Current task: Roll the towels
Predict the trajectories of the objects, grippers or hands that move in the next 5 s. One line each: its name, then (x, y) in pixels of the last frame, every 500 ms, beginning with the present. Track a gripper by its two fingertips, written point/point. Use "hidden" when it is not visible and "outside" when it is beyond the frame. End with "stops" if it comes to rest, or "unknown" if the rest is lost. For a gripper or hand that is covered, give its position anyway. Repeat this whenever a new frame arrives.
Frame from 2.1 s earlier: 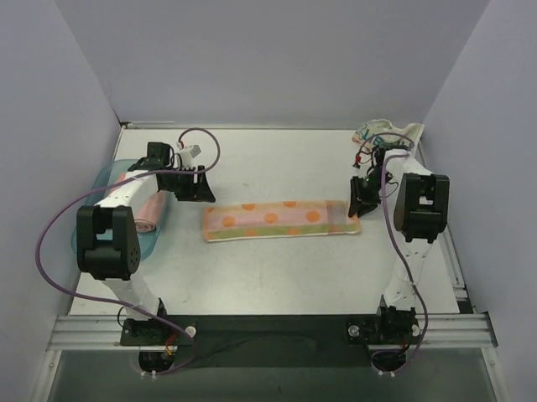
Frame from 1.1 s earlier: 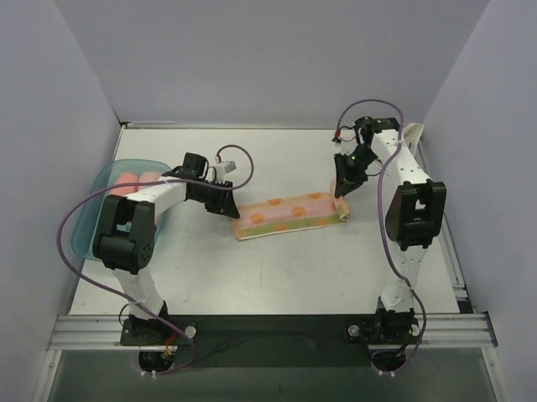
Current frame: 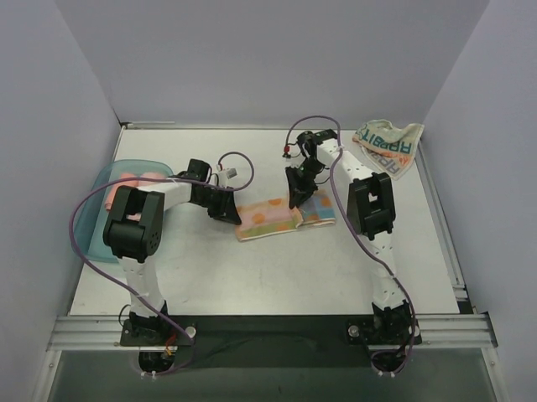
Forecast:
orange polka-dot towel: (286, 215) (285, 215) (284, 214) (279, 215) (279, 218) (272, 218) (270, 218) (270, 218) (270, 218) (270, 219) (271, 226)
robot's left gripper: (238, 222)/(241, 222) (238, 214)/(241, 215) (241, 223)/(244, 224) (242, 182)/(250, 185) (248, 203)/(254, 205) (252, 196)/(256, 197) (242, 185)/(250, 189) (243, 210)/(251, 221) (265, 243)/(264, 258) (267, 258)/(267, 262) (270, 266)/(270, 266)
robot's right gripper: (290, 208)/(293, 208) (308, 188)/(314, 190) (313, 215)/(315, 215) (303, 231)/(309, 232) (312, 235)/(316, 236) (295, 257)/(302, 259) (277, 198)/(283, 199) (269, 225)/(273, 228) (268, 225)/(272, 228) (269, 226)/(273, 228) (272, 237)/(277, 239)

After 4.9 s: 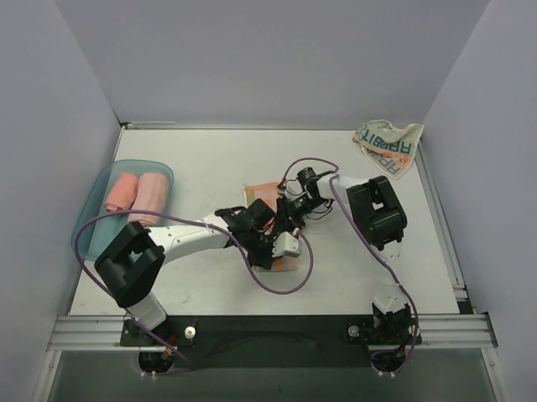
orange polka-dot towel: (270, 227) (272, 224) (271, 224) (270, 224) (269, 224) (269, 224) (263, 227) (260, 231) (258, 233) (251, 235) (245, 230)
robot's left gripper: (270, 267)/(270, 267) (269, 255)/(269, 255) (266, 231)/(266, 231) (265, 233)/(265, 233) (265, 233)/(265, 233) (260, 229)/(262, 231) (236, 218)/(241, 227) (259, 238)/(261, 257) (261, 260)/(261, 268) (248, 259)/(248, 261) (251, 251)/(251, 251)
robot's right gripper: (272, 236)/(276, 238) (273, 210)/(278, 211) (271, 223)/(275, 224) (270, 220)/(279, 222) (285, 221)/(293, 226) (284, 239)/(285, 240) (282, 246)/(284, 247) (278, 253)/(281, 253) (277, 253)/(281, 254) (309, 211)/(319, 212) (304, 235)/(309, 223)

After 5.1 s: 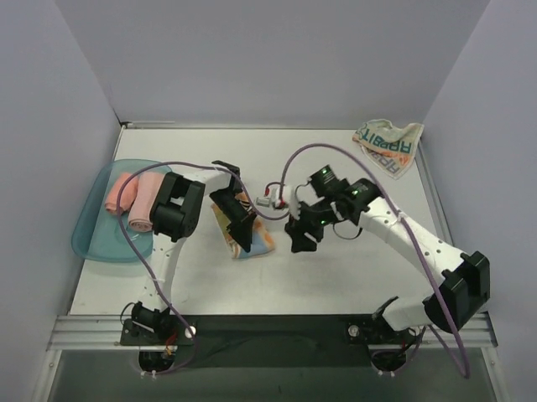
orange polka-dot towel: (243, 229) (243, 229) (244, 228) (250, 227) (265, 237) (268, 235) (268, 236) (268, 233) (267, 227) (265, 220) (265, 218)
robot's left gripper: (251, 250)/(251, 251) (250, 249)/(250, 250) (250, 249)/(250, 250) (243, 236)/(242, 239) (218, 203)/(219, 210) (223, 213)/(224, 231) (263, 241)/(258, 260) (267, 252)/(267, 253) (266, 243)/(266, 244) (268, 230)/(268, 230) (269, 227)/(269, 227)
robot's right gripper: (293, 249)/(294, 235) (266, 258)/(263, 243) (264, 255)/(258, 243) (263, 252)/(262, 248) (272, 262)/(272, 259) (270, 257)/(270, 256) (270, 255)/(270, 255) (272, 250)/(274, 251) (298, 213)/(304, 215) (300, 224)/(308, 219) (280, 247)/(281, 227)

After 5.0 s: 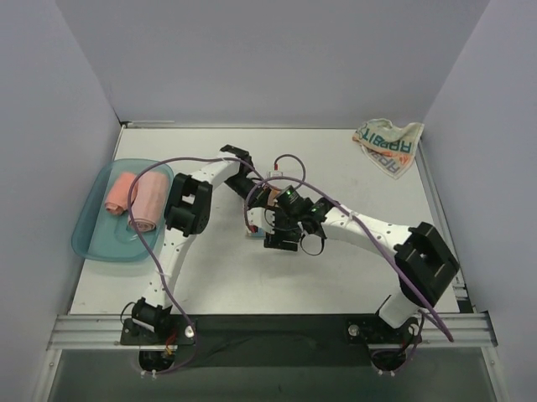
orange polka-dot towel: (265, 218) (265, 218) (265, 218) (264, 220) (263, 227) (262, 231) stops
robot's left gripper: (269, 227)/(269, 227) (269, 227)/(269, 227) (269, 227)/(269, 227) (257, 224)/(257, 225) (195, 164)/(200, 169) (238, 220)/(239, 239) (260, 237)/(255, 255) (261, 243)/(260, 245) (260, 235)/(260, 235) (261, 229)/(261, 229) (261, 229)/(261, 229)
robot's right gripper: (281, 245)/(281, 226) (277, 235)/(275, 218) (277, 236)/(274, 221) (275, 236)/(274, 232) (271, 238)/(271, 235) (266, 244)/(267, 243) (267, 243)/(268, 243) (270, 238)/(273, 236) (306, 201)/(314, 195) (280, 237)/(282, 218) (269, 237)/(268, 225)

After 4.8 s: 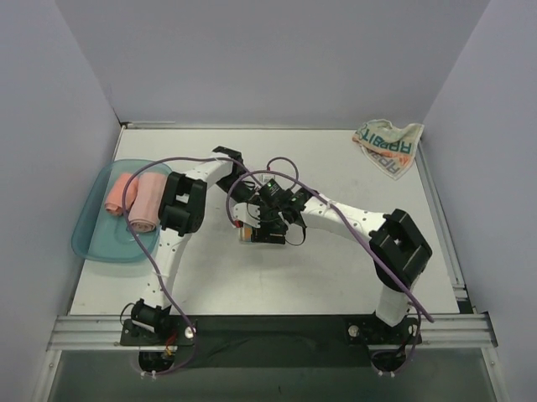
orange polka-dot towel: (261, 231) (261, 234) (261, 236) (260, 240) (260, 243) (261, 238) (259, 230) (258, 229) (253, 235) stops
robot's left gripper: (261, 229)/(261, 230) (255, 227)/(256, 228) (207, 181)/(210, 185) (229, 219)/(232, 238) (256, 236)/(251, 254) (256, 238)/(255, 242) (254, 230)/(254, 233) (252, 229)/(253, 232) (243, 226)/(246, 247) (248, 226)/(246, 247) (255, 211)/(254, 236)
robot's right gripper: (271, 239)/(270, 219) (266, 233)/(265, 229) (268, 240)/(268, 236) (266, 245)/(267, 243) (267, 244)/(268, 244) (269, 235)/(275, 234) (274, 226)/(283, 226) (268, 226)/(270, 226) (261, 227)/(263, 229) stops

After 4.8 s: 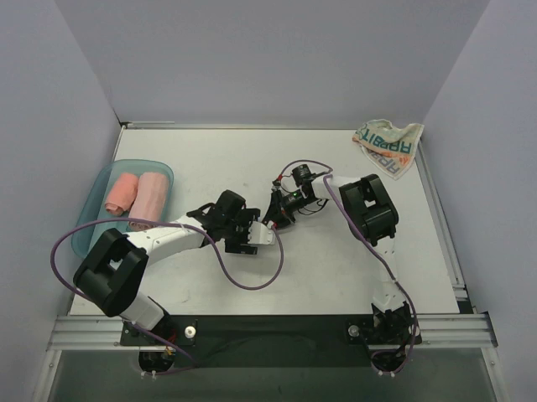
orange polka-dot towel: (251, 234) (249, 234) (248, 231) (245, 228) (246, 227) (247, 228) (247, 228) (222, 231) (149, 227) (129, 240) (135, 240)
robot's left gripper: (248, 222)/(246, 245) (259, 217)/(256, 240) (256, 221)/(253, 233) (254, 222)/(254, 229) (254, 223)/(254, 229) (254, 223)/(255, 237) (253, 226)/(253, 233) (230, 227)/(232, 231) (136, 221)/(141, 221) (131, 241)/(137, 239) (141, 237)/(146, 236)
robot's right gripper: (260, 228)/(262, 230) (260, 227)/(262, 230) (258, 221)/(260, 224) (260, 211)/(267, 222) (257, 225)/(264, 232) (261, 229)/(262, 230) (262, 227)/(264, 228) (277, 194)/(290, 206) (292, 191)/(307, 203) stops

